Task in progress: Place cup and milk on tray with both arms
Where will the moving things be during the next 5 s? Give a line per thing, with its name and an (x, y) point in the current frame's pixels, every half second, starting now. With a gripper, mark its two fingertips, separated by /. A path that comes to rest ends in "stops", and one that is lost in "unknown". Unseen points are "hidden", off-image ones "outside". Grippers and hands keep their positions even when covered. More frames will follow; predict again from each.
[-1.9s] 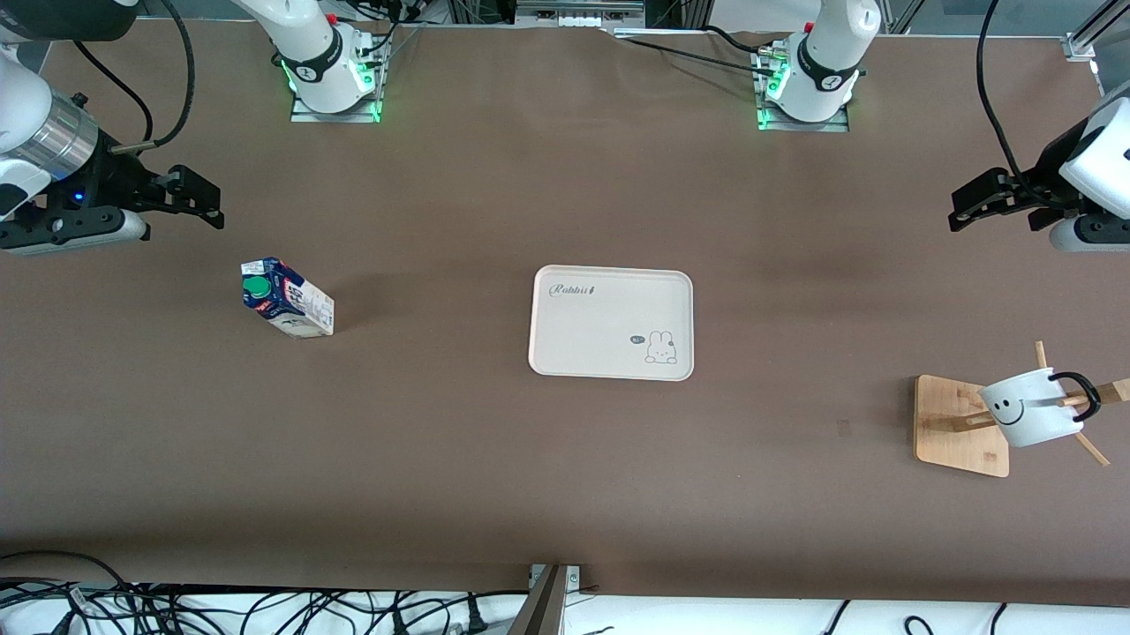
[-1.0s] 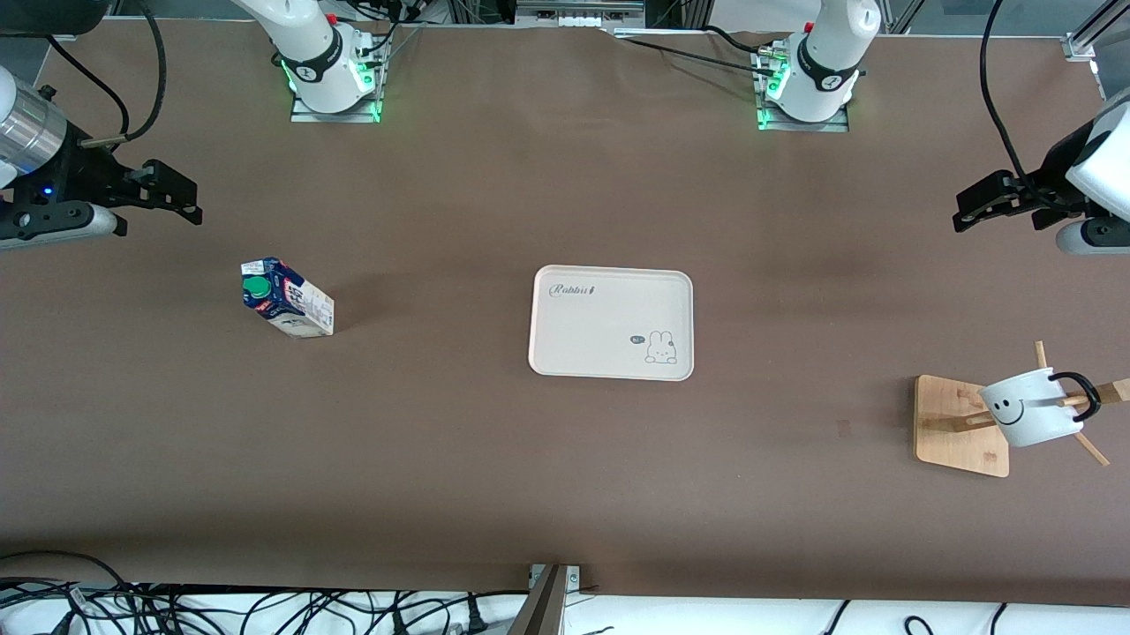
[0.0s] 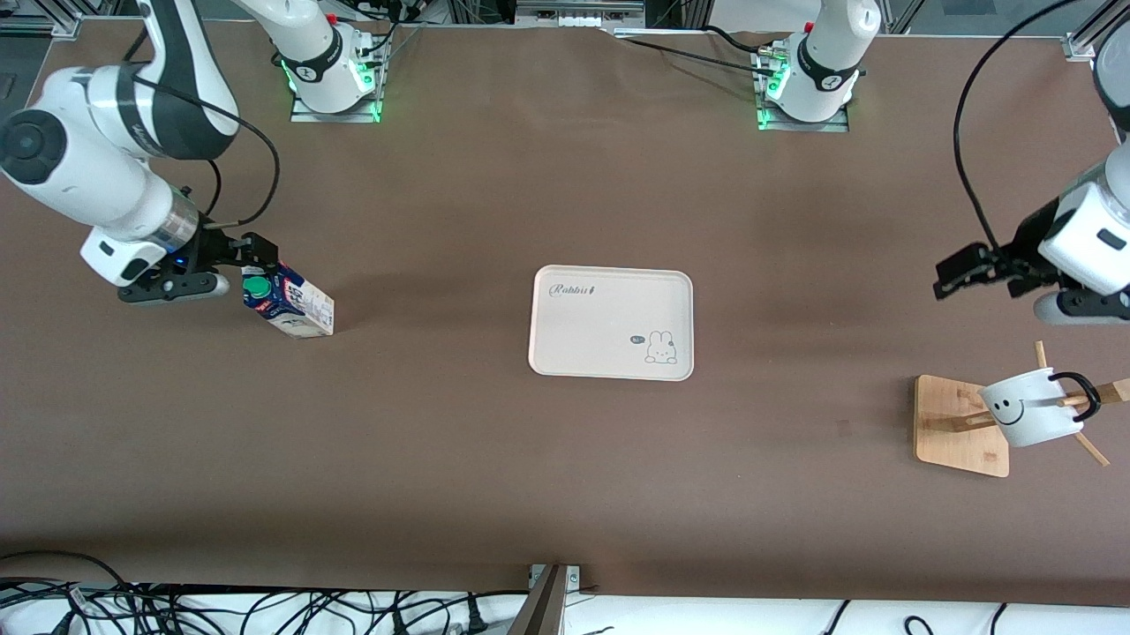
blue and white milk carton: (288, 298) (289, 300) (290, 302) (311, 301) (409, 296) (531, 290) (561, 293) stops
robot's left gripper: (938, 291)/(1006, 290) (951, 363)/(1014, 359) (953, 370)/(1015, 366) (956, 361)/(1010, 354) (947, 356)/(998, 348) (940, 348)/(989, 339) (952, 353)/(999, 342) (965, 367)/(1005, 351) (978, 388)/(1014, 370) (987, 399)/(1023, 380) (992, 403)/(1028, 384)
robot's right gripper: (217, 276)/(272, 269) (236, 288)/(287, 282) (253, 294)/(286, 290) (262, 292)/(287, 289) (378, 279)/(406, 276) (516, 268)/(541, 269) (552, 275)/(577, 276) (544, 279)/(584, 281) (483, 271)/(540, 278) (329, 253)/(395, 256) (204, 239)/(273, 236)

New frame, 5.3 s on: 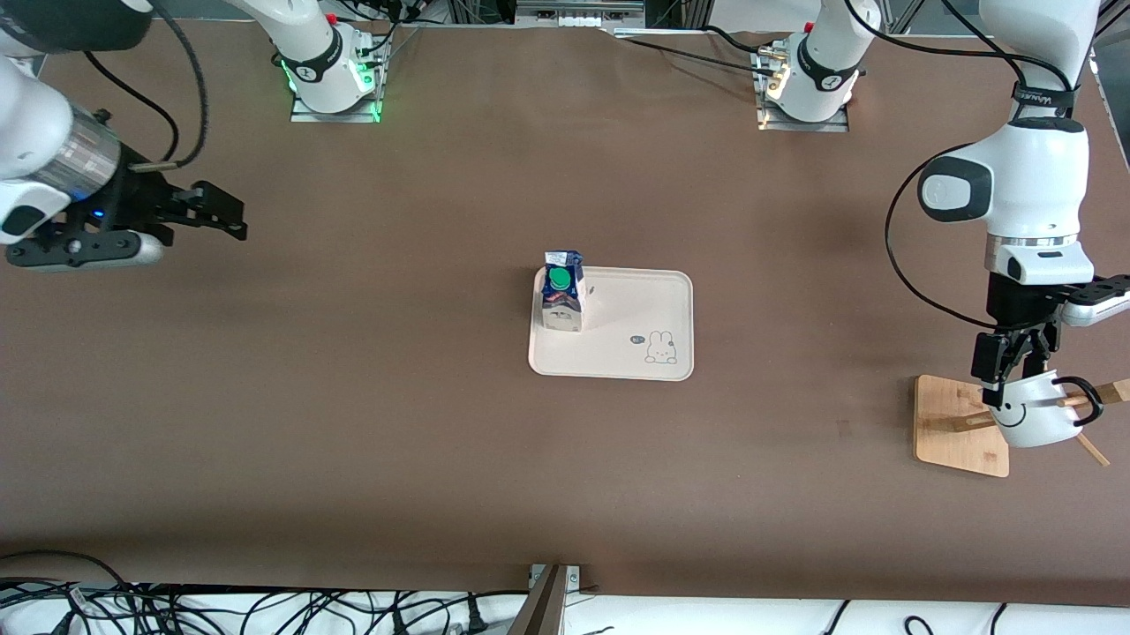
white smiley mug with black handle: (1038, 409) (1038, 409) (1038, 409) (1038, 409) (1038, 409) (1040, 409) (1032, 409) (1013, 409) (969, 401) (914, 377) (873, 353)
robot's left gripper: (993, 405)/(1030, 386) (995, 411)/(1030, 392) (1005, 420)/(1040, 400) (1000, 420)/(1035, 399) (1006, 420)/(1022, 411) (1010, 418)/(1013, 417) (1001, 419)/(1004, 418) (982, 416)/(985, 415) (933, 405)/(936, 405) (873, 372)/(876, 372) (849, 341)/(852, 341)
robot's right gripper: (172, 238)/(240, 232) (158, 222)/(226, 215) (148, 224)/(218, 219) (163, 241)/(230, 236) (145, 256)/(215, 252) stops

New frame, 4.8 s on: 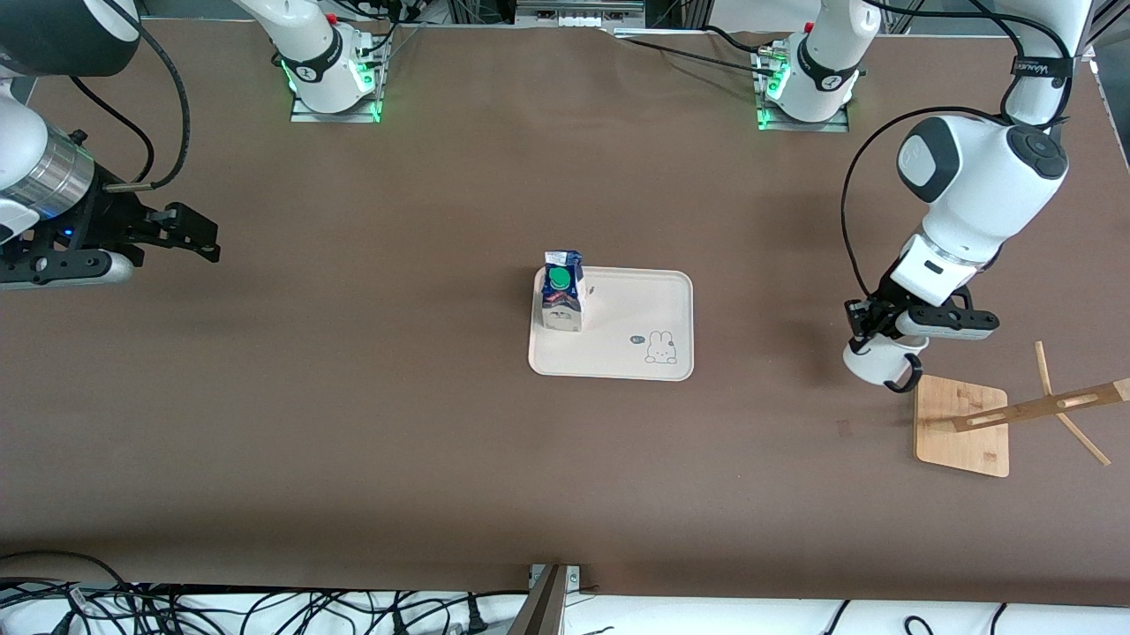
white smiley mug with black handle: (879, 358) (860, 339) (827, 294) (757, 285) (716, 288) (686, 297) (663, 298) (661, 302) stops
robot's left gripper: (853, 348)/(856, 348) (837, 324)/(840, 325) (801, 277)/(804, 277) (725, 269)/(729, 270) (681, 285)/(684, 286) (653, 292)/(657, 293) (630, 291)/(633, 292) (627, 291)/(630, 292) (629, 298)/(646, 303) (629, 311)/(677, 323) (685, 298)/(741, 307)

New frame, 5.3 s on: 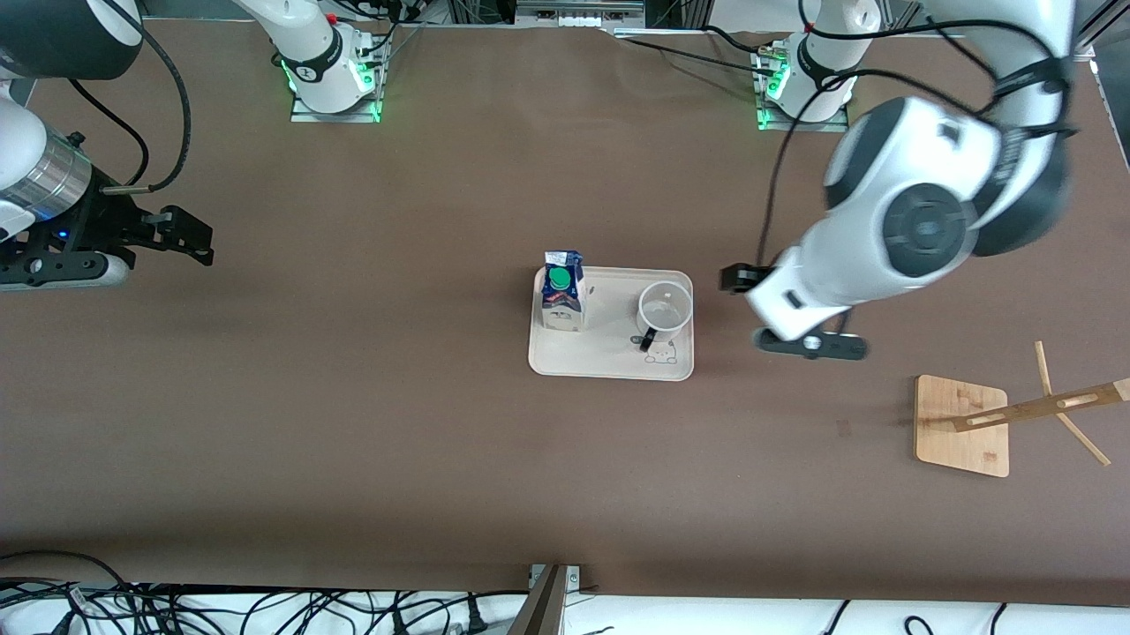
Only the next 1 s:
robot's left gripper: (737, 287)/(798, 293) (876, 298)/(943, 291) (941, 284)/(1009, 280)

